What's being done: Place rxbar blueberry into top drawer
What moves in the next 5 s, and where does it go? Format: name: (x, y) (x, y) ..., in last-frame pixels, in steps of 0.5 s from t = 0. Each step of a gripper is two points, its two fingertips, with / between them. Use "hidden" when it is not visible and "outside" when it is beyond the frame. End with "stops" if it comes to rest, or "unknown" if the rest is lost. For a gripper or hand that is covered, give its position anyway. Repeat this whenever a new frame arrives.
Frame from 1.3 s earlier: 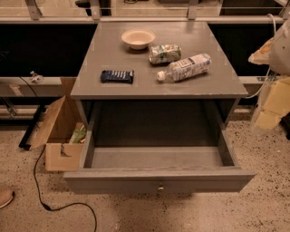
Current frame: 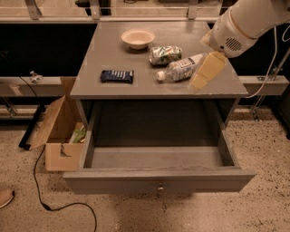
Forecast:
robot gripper: (193, 90)/(202, 41) (182, 85)/(192, 36) (164, 81)/(174, 36) (146, 79)/(154, 40) (137, 80)/(145, 43) (128, 80)/(135, 46) (121, 82)/(128, 49) (114, 84)/(122, 52) (110, 86)/(119, 55) (112, 82)/(116, 65) (114, 78)/(117, 68)

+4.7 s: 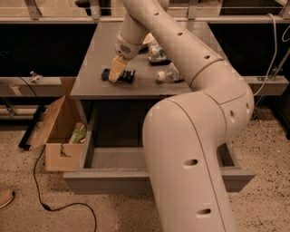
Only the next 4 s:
dark blue snack bar: (118, 76) (121, 73) (130, 63) (145, 75) (151, 80) (155, 93) (162, 116) (167, 126) (174, 133)
robot gripper: (112, 81)/(116, 69) (115, 77)/(118, 67) (124, 68)/(128, 58) (138, 79)/(143, 69) (143, 84)/(148, 73) (147, 97)/(151, 87) (153, 120)/(158, 110) (159, 129)/(164, 120) (166, 135)/(171, 126)

